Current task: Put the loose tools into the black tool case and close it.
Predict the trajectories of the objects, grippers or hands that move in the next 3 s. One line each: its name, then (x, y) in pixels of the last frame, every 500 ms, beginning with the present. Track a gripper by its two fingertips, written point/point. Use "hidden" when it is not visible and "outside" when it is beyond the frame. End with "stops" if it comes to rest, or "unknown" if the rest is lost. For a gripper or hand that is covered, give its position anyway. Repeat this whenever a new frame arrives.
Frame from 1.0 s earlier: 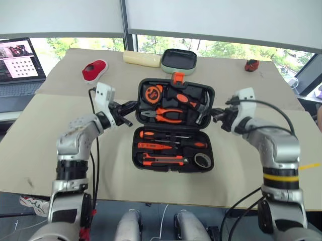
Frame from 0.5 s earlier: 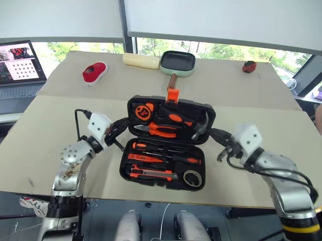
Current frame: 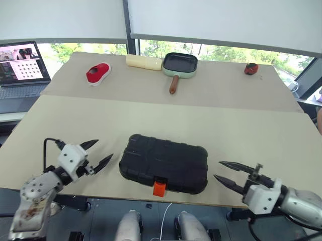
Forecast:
black tool case: (164, 164) (166, 165) (165, 158) (171, 159) (171, 159) (167, 158) (166, 157)
left gripper: (99, 140)/(113, 154) (110, 125)/(116, 134) (143, 137)/(144, 139) (156, 134)/(156, 136) (164, 149)/(164, 151) (170, 154)/(169, 156) (174, 152)/(173, 154)
right gripper: (219, 162)/(213, 175) (209, 206)/(209, 208) (193, 172)/(193, 174) (210, 169)/(210, 171) (194, 175)/(194, 177) (186, 170)/(185, 172) (185, 161)/(185, 163)

